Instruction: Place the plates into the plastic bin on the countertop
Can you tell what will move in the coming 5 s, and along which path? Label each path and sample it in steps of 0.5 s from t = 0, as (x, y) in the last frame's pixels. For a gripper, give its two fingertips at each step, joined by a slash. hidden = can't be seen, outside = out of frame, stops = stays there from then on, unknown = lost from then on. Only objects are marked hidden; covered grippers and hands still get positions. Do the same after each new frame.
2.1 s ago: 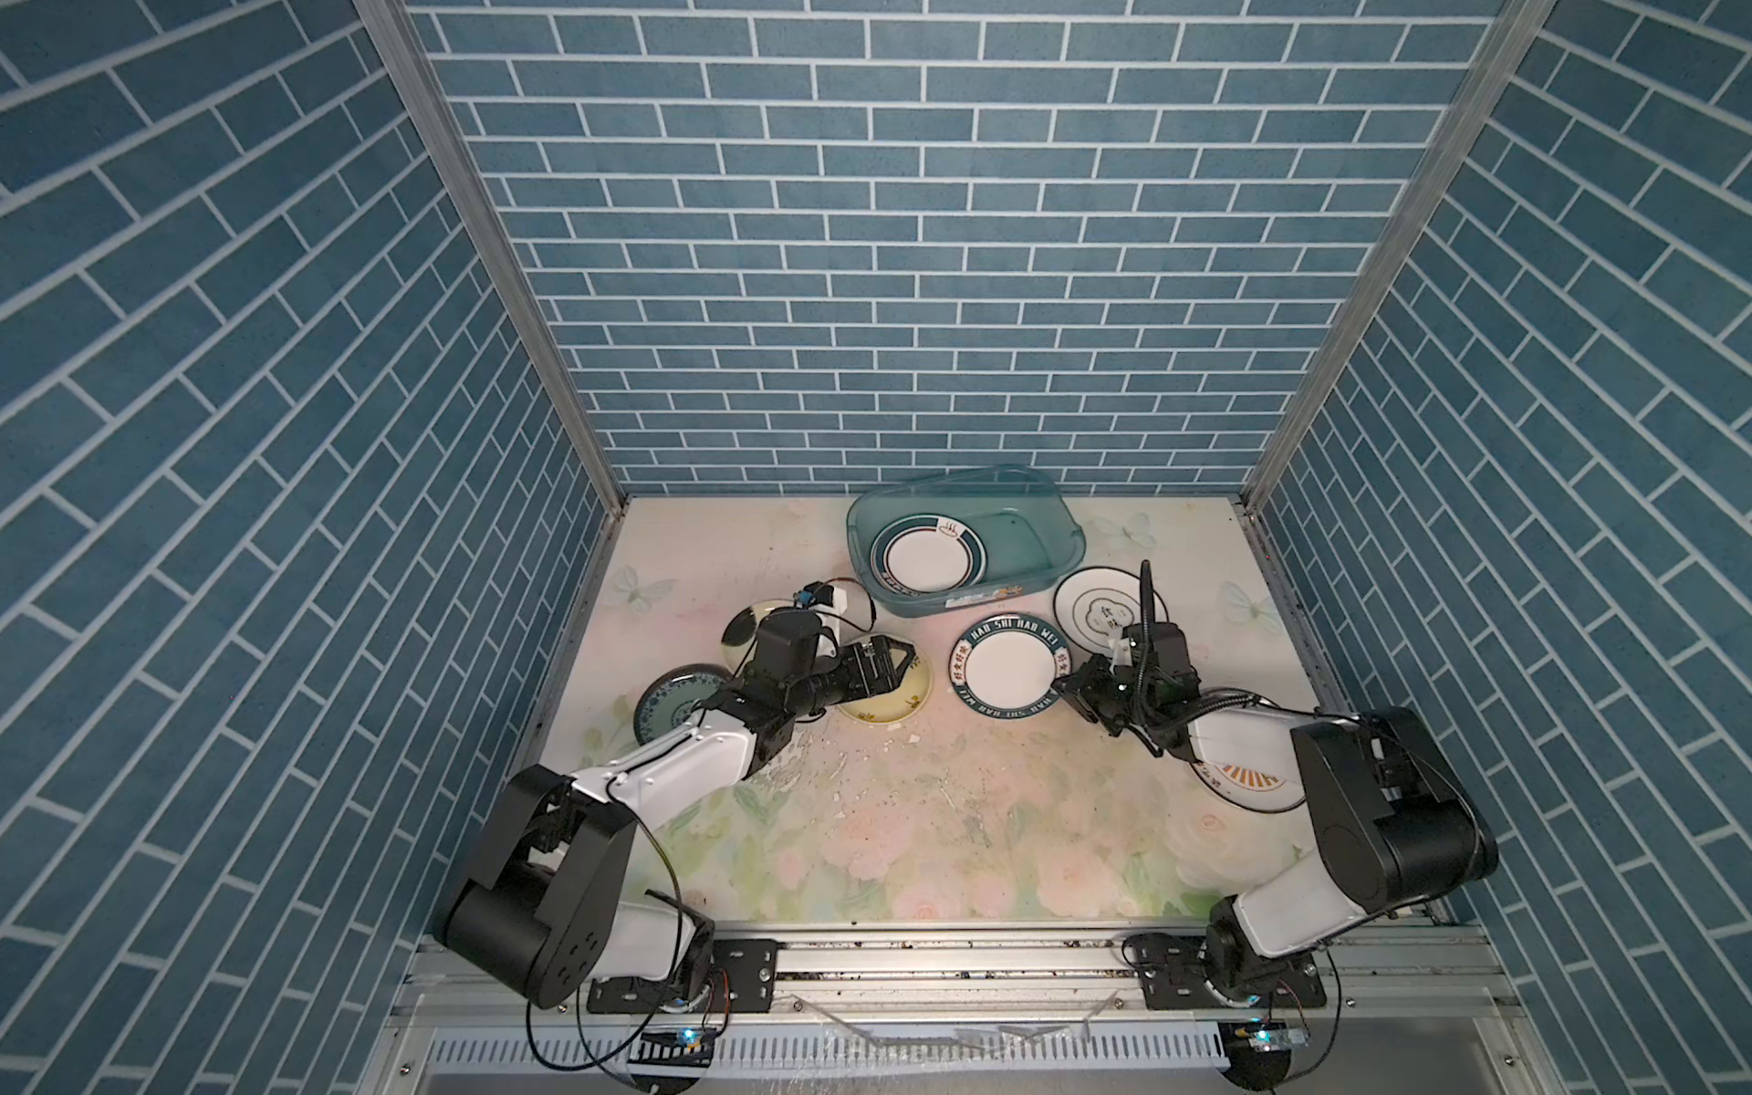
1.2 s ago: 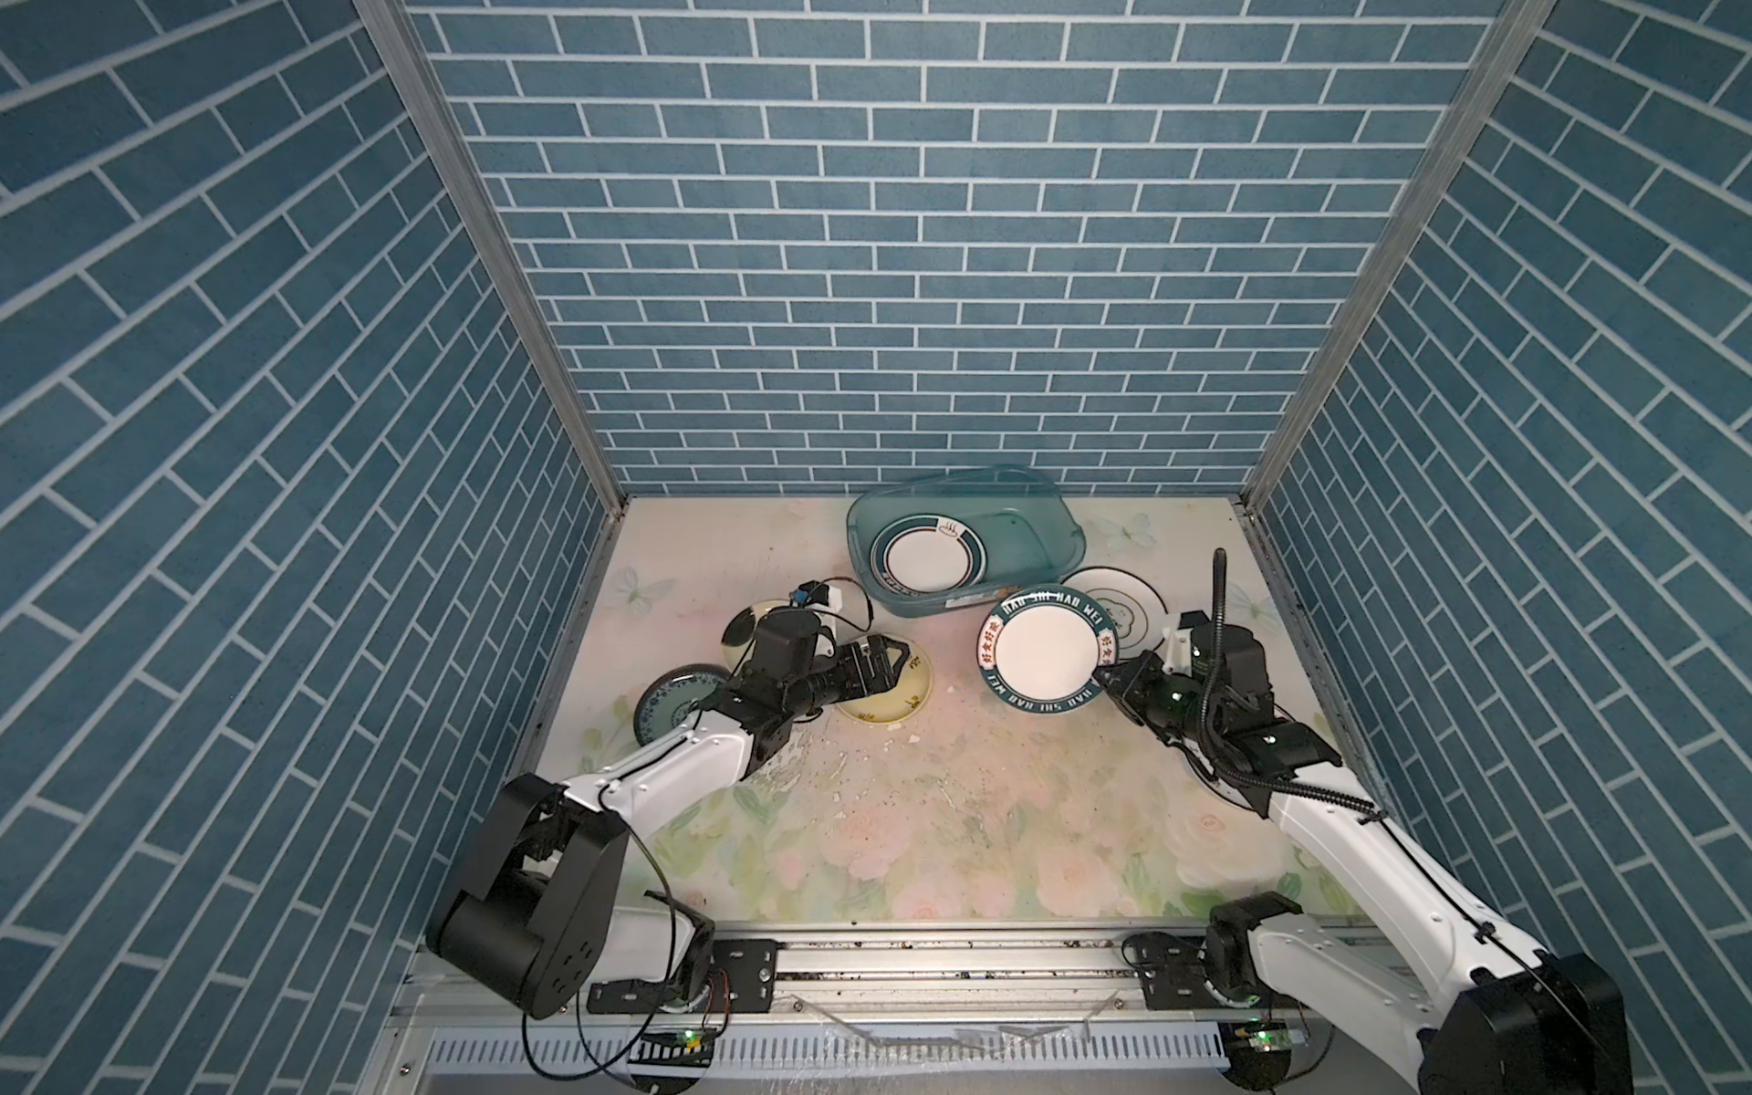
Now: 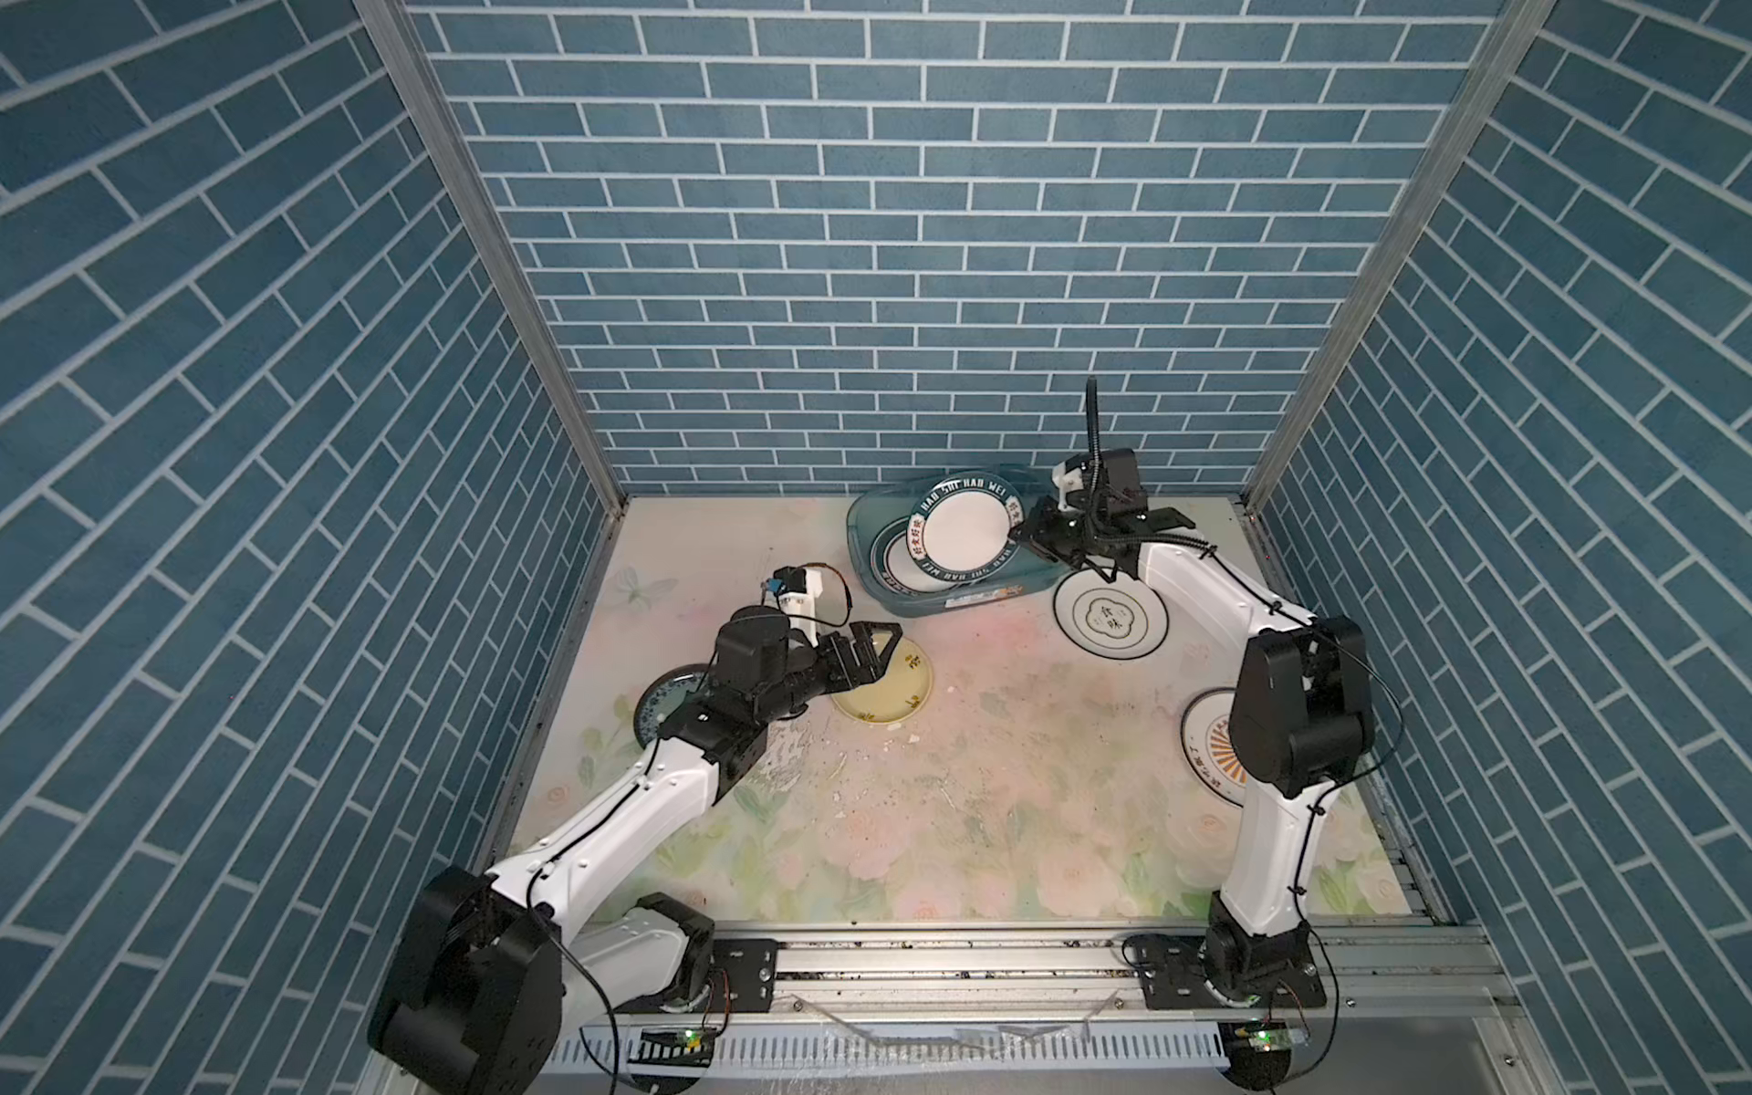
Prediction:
white plate with green lettered rim: (966, 528) (935, 525) (929, 538) (934, 549) stops
left gripper: (903, 627)/(887, 657) (924, 615)/(905, 645) (916, 589)/(900, 622) (908, 591)/(892, 624) (891, 591)/(880, 625) (861, 598)/(854, 633) (844, 612)/(841, 645) (871, 637)/(866, 664) (953, 643)/(939, 667) (967, 641)/(951, 665) (972, 643)/(954, 667)
right gripper: (1010, 528)/(1010, 537) (979, 521)/(979, 529) (969, 529)/(969, 538) (971, 537)/(972, 546) (968, 534)/(973, 546) (965, 521)/(976, 535) (990, 530)/(1005, 548) (1078, 594)/(1092, 618) (1185, 696)/(1192, 717) (1237, 758)/(1254, 772) (1237, 771)/(1252, 786)

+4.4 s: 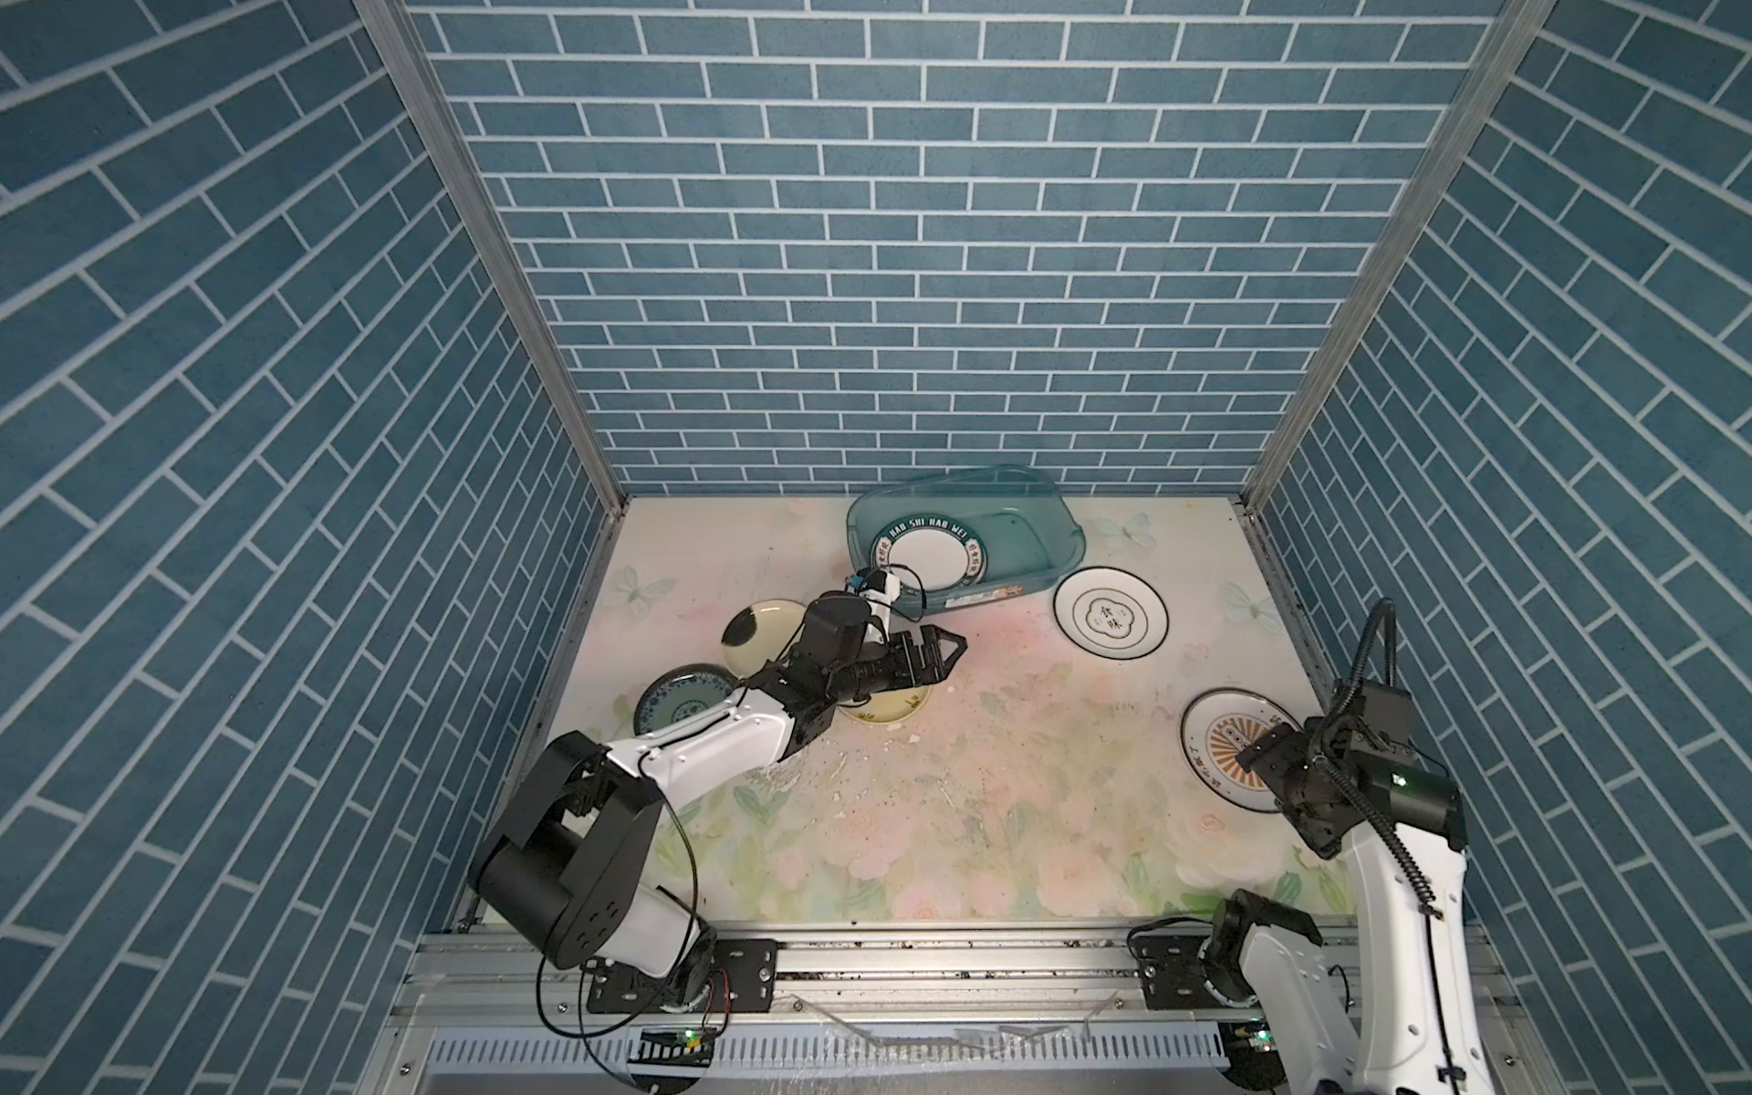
orange sunburst plate: (1248, 750) (1248, 750) (1248, 750) (1247, 747) (1240, 734) (1229, 720) (1224, 717) (1210, 712) (1204, 710) (1188, 693) (1166, 665)
left gripper: (966, 641)/(950, 665) (971, 643)/(953, 666) (975, 645)/(957, 667) (979, 646)/(962, 667) (999, 646)/(980, 665) (1035, 652)/(1016, 665) (1038, 646)/(1018, 662) stops
right gripper: (1237, 756)/(1254, 769) (1237, 768)/(1253, 783) (1237, 781)/(1252, 797) (1247, 769)/(1257, 787) (1254, 753)/(1262, 769) (1254, 756)/(1259, 766) (1248, 758)/(1254, 769) (1237, 756)/(1243, 766) (1233, 752)/(1239, 763) (1223, 731)/(1228, 742) (1208, 700)/(1211, 709)

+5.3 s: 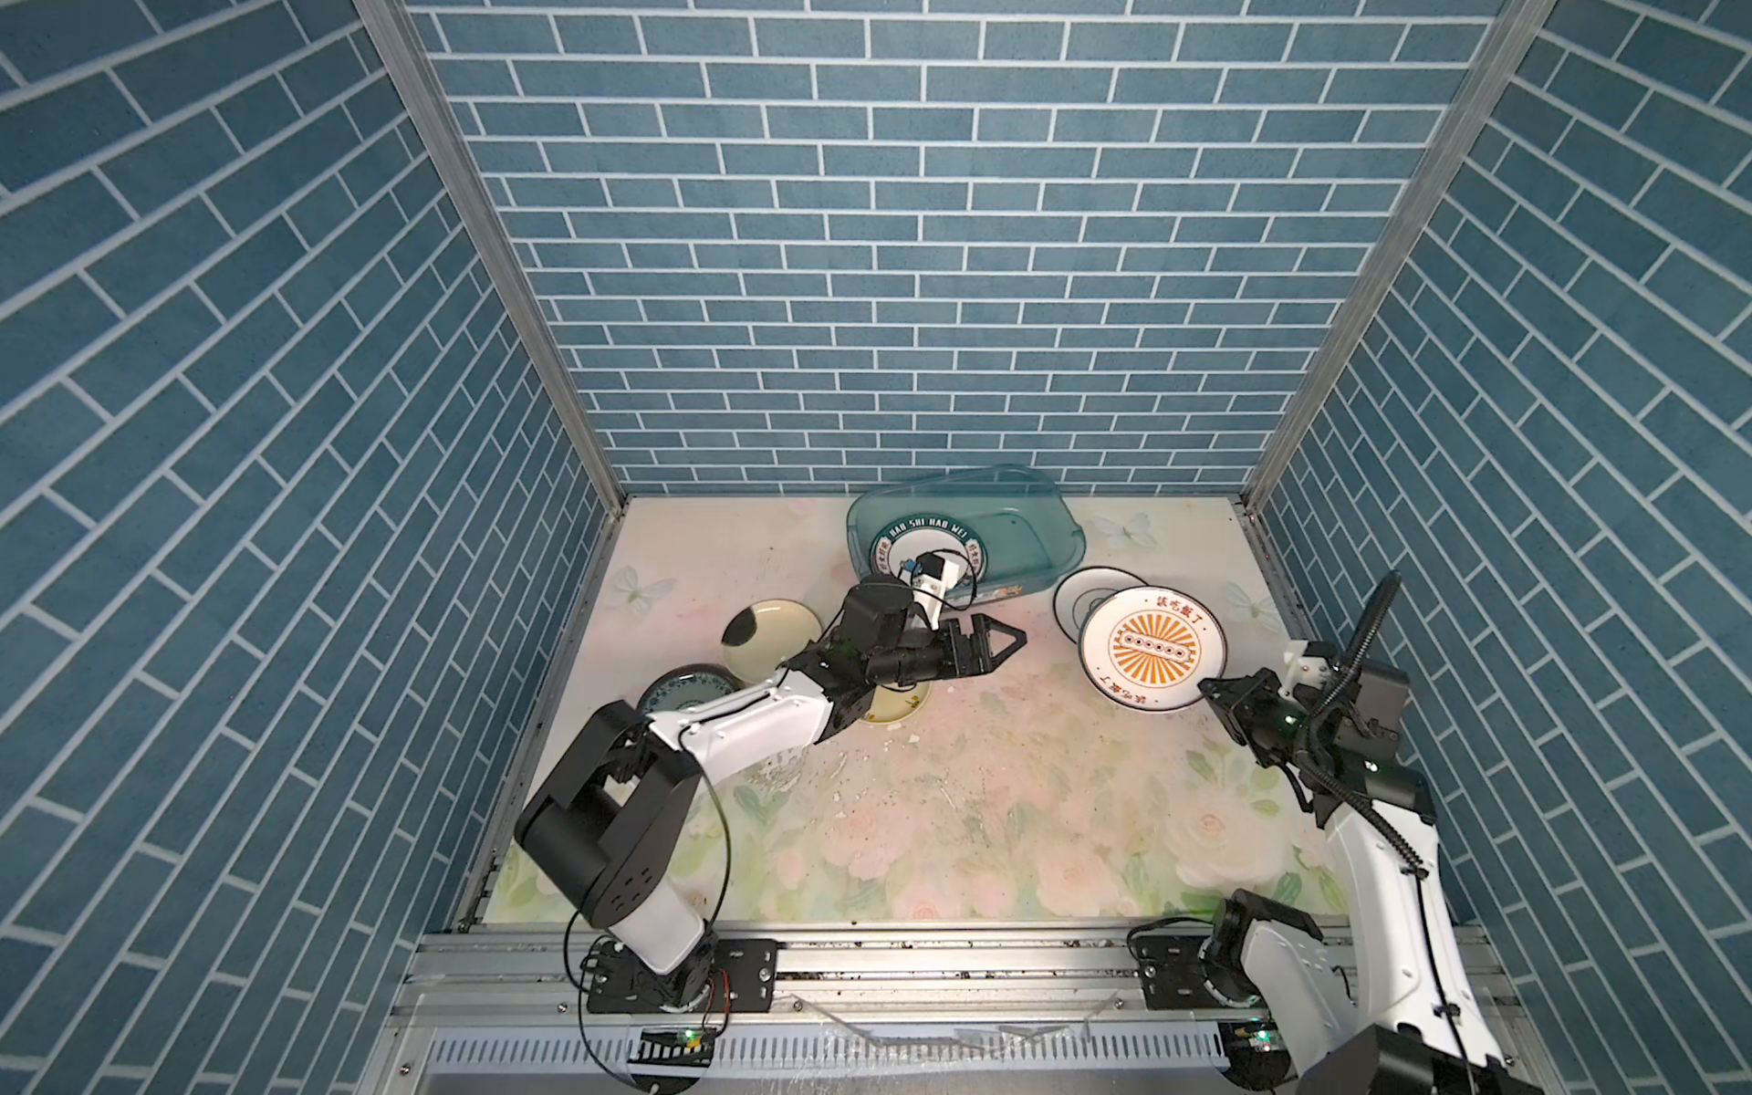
orange sunburst plate: (1152, 649) (1098, 572) (1005, 520) (937, 530) (926, 542) stops
left gripper: (1026, 635)/(1007, 654) (958, 630)/(939, 657) (903, 627)/(887, 657) (889, 644)/(875, 674) (891, 639)/(878, 669) (895, 633)/(881, 665) (895, 632)/(881, 665) (912, 627)/(895, 657) (977, 625)/(959, 650) (1031, 626)/(1012, 647) (1047, 634)/(1028, 653)
right gripper: (1199, 682)/(1202, 690) (1147, 591)/(1150, 600) (1051, 526)/(1054, 534) (981, 528)/(981, 536) (967, 539)/(970, 548) (959, 534)/(967, 550) (961, 529)/(971, 545) (1046, 509)/(1059, 531) (1108, 585)/(1123, 610) (1147, 639)/(1163, 664) (1146, 643)/(1155, 659)

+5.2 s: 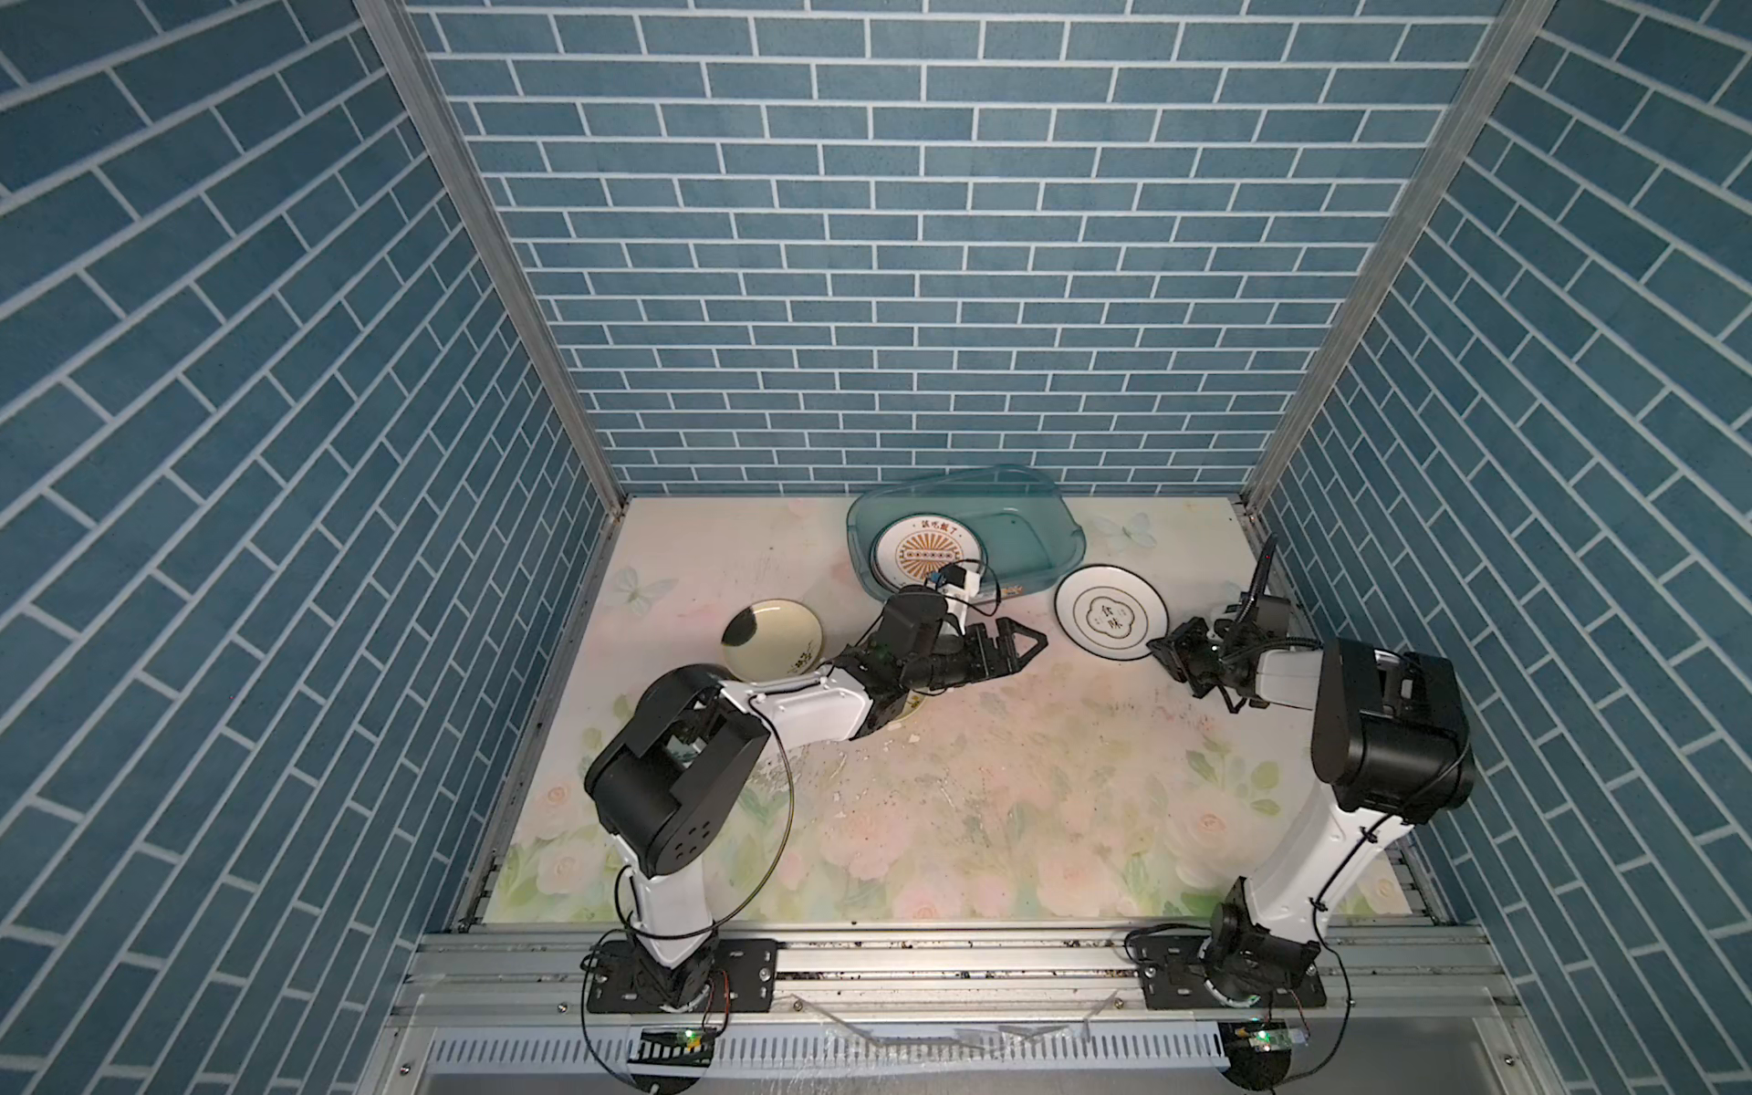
white plate with thin dark rings: (1109, 610) (1111, 621) (1090, 636) (1014, 570) (954, 539) (933, 542) stops
left gripper: (1048, 638)/(1029, 657) (1046, 646)/(1026, 665) (1015, 639)/(999, 659) (931, 624)/(918, 652) (900, 627)/(889, 657) (893, 629)/(882, 659) (890, 632)/(879, 662) (888, 632)/(877, 662) (882, 637)/(872, 666) (862, 652)/(856, 677) (854, 673)/(851, 695)
right gripper: (1147, 643)/(1152, 654) (1150, 649)/(1155, 657) (1134, 655)/(1139, 663) (1063, 578)/(1066, 586) (1000, 545)/(1003, 553) (978, 542)/(980, 551) (965, 528)/(970, 543) (956, 527)/(966, 545) (963, 529)/(977, 550) (1012, 531)/(1028, 557) (1034, 594)/(1053, 623)

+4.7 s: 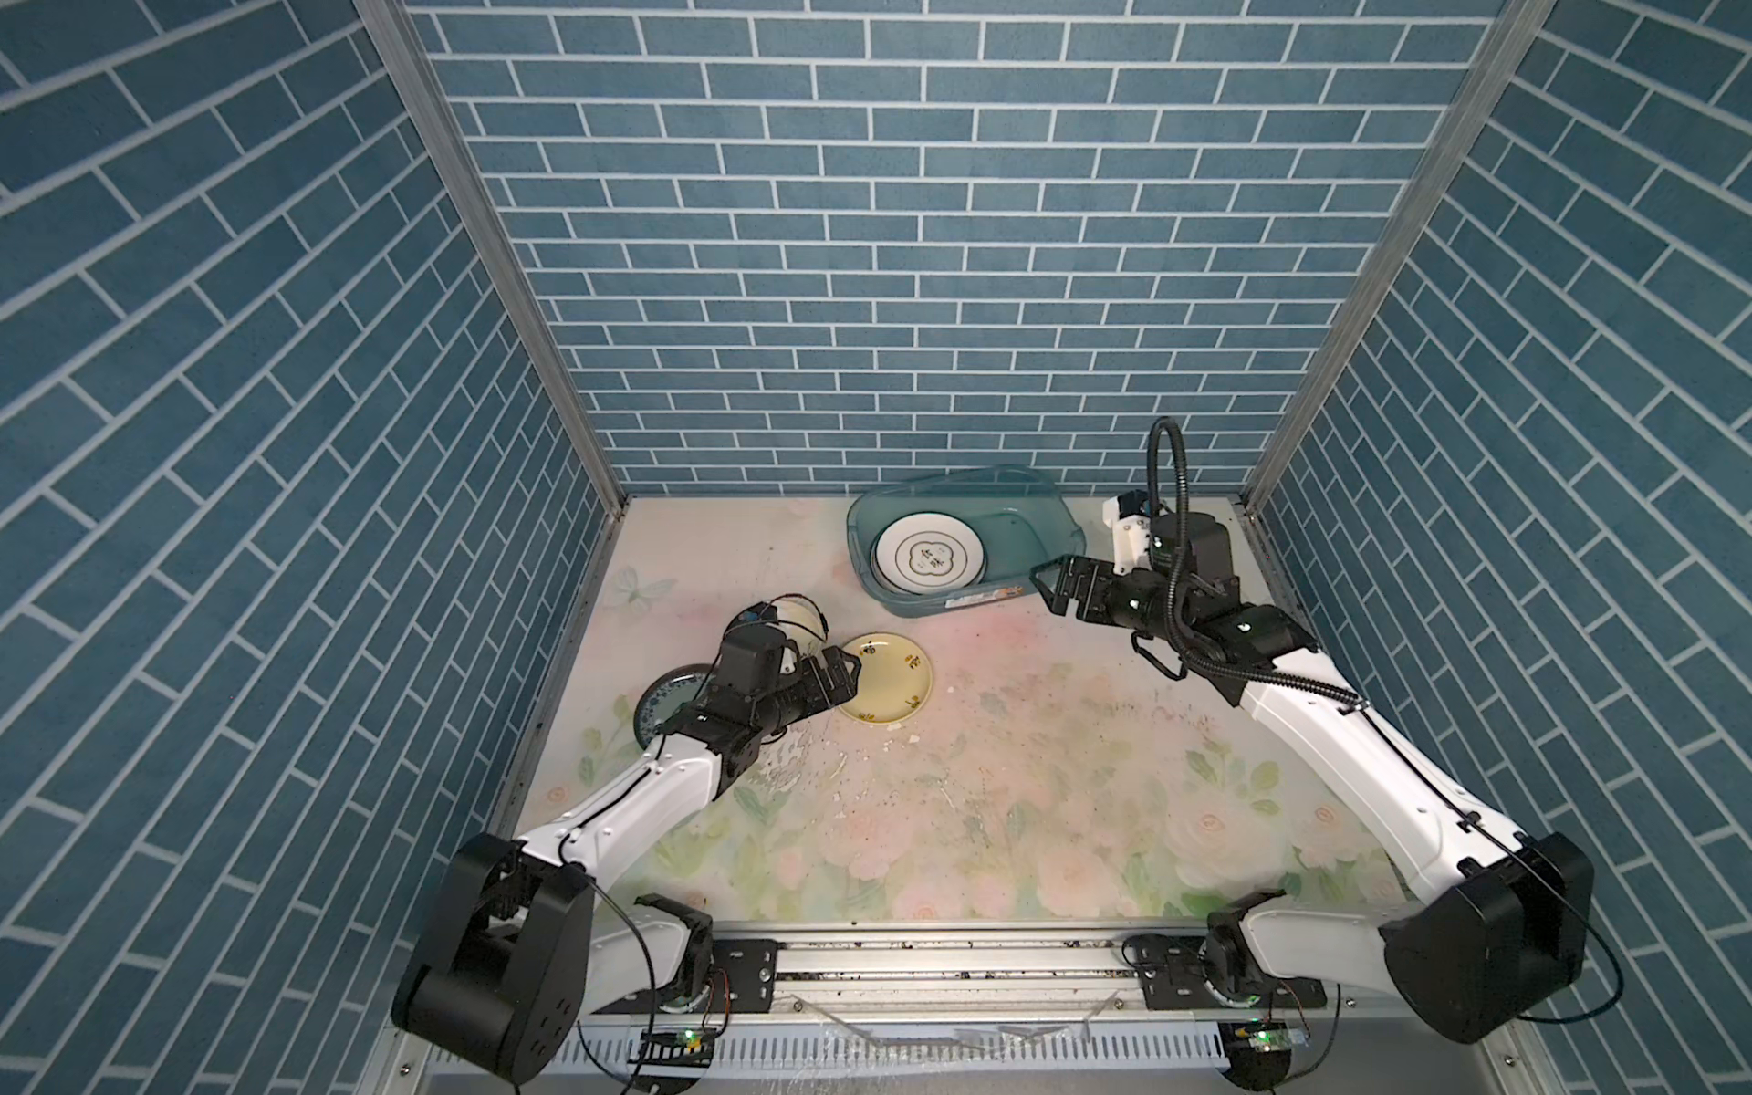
small yellow plate: (879, 676) (879, 676) (879, 676) (882, 675) (893, 676) (903, 686) (921, 654) (957, 610) (965, 562) (944, 552) (925, 549)
left gripper: (862, 660)/(857, 684) (846, 684)/(846, 704) (850, 688)/(850, 704) (853, 688)/(853, 701) (858, 687)/(858, 698) (865, 692)/(865, 703) (880, 659)/(880, 670) (916, 610)/(916, 621) (927, 559)/(927, 570) (910, 548)/(910, 559) (896, 538)/(898, 553)
right gripper: (1029, 572)/(1048, 600) (1038, 613)/(1057, 643) (1036, 634)/(1057, 664) (1036, 651)/(1058, 679) (1039, 660)/(1061, 687) (1043, 667)/(1065, 695) (1043, 668)/(1065, 695) (1034, 645)/(1056, 674) stops

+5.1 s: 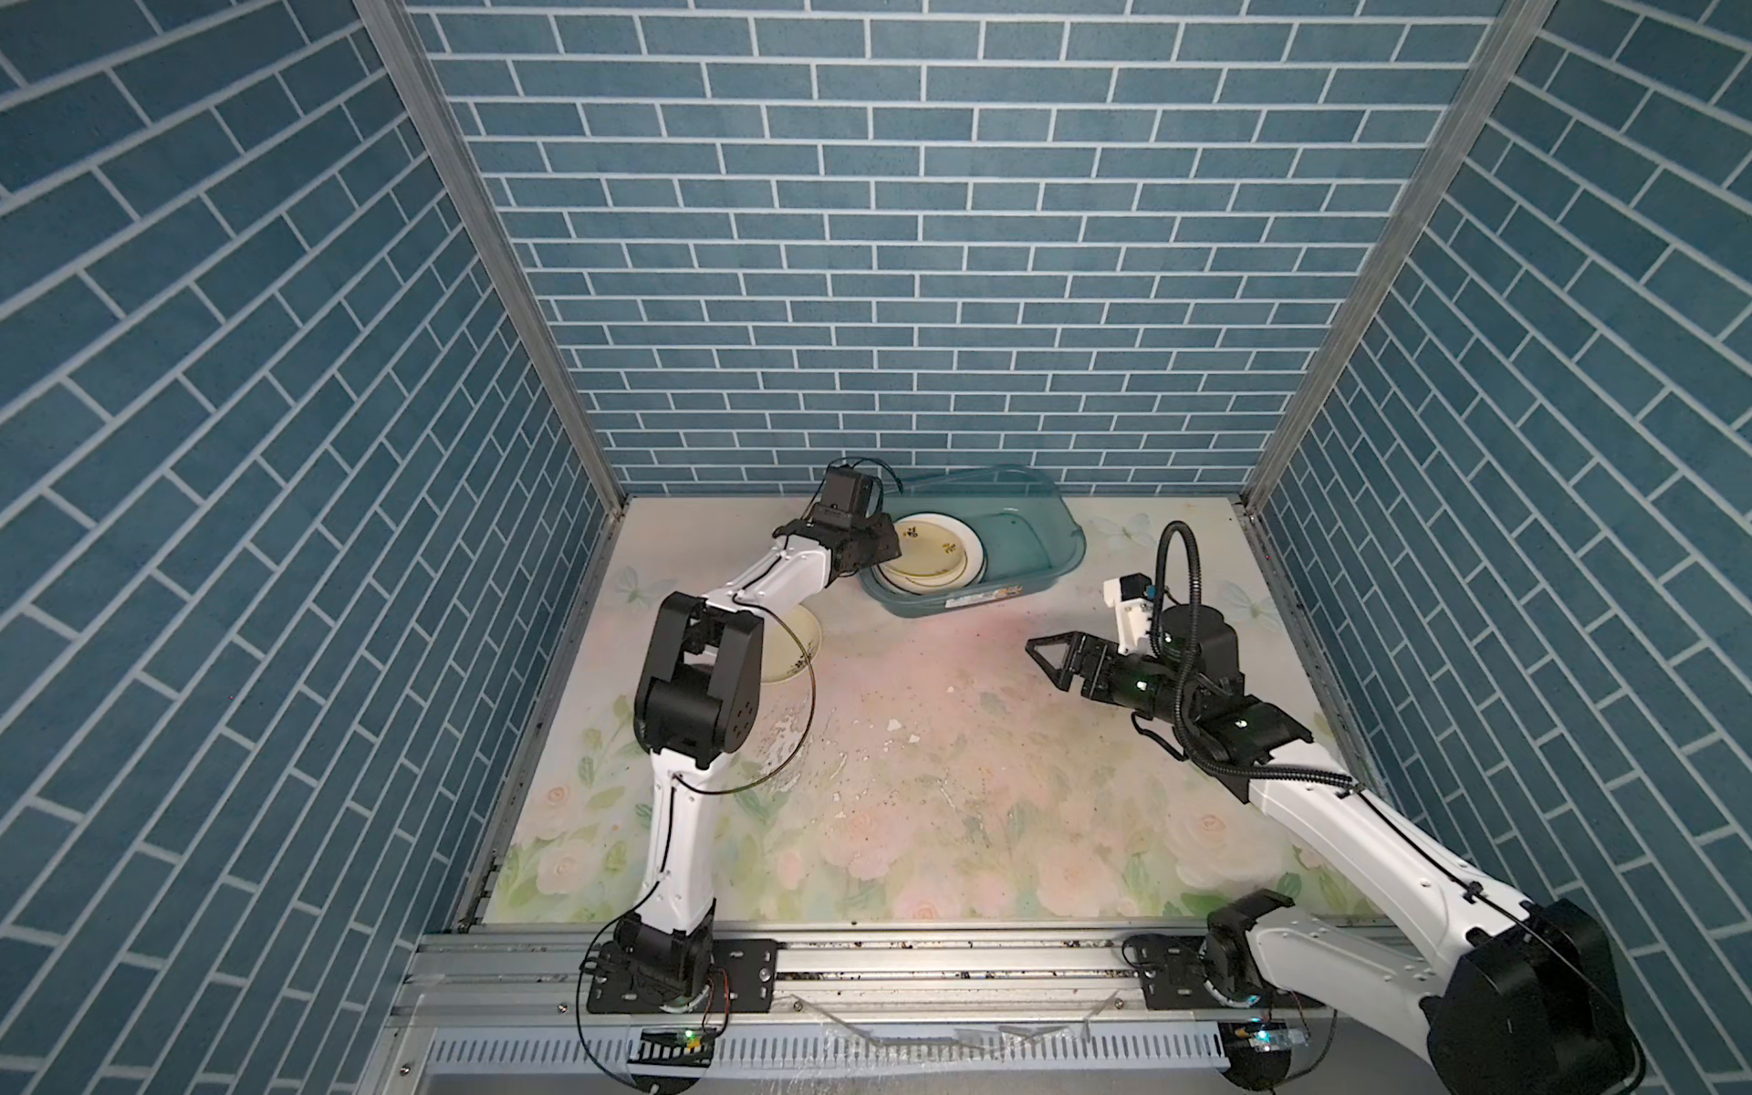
teal patterned plate: hidden hidden (687, 712) (687, 712) (689, 710) (696, 700) (702, 691) (711, 684) (741, 674) (793, 650) (857, 627)
left gripper: (895, 534)/(898, 553) (877, 527)/(884, 555) (807, 569)/(816, 598) (713, 655)/(722, 677) (673, 712)/(679, 730) (673, 712)/(677, 726) (675, 711)/(677, 722) (680, 706)/(683, 717) (707, 694)/(710, 705) (753, 664)/(756, 675) (824, 632)/(827, 643)
right gripper: (1024, 643)/(1048, 673) (1024, 642)/(1048, 672) (1019, 641)/(1045, 669) (1010, 640)/(1037, 666) (1003, 639)/(1031, 663) (996, 643)/(1024, 664) (990, 647)/(1017, 666) (988, 649)/(1016, 668) (988, 649)/(1016, 668) (996, 648)/(1023, 670) (1018, 657)/(1043, 682)

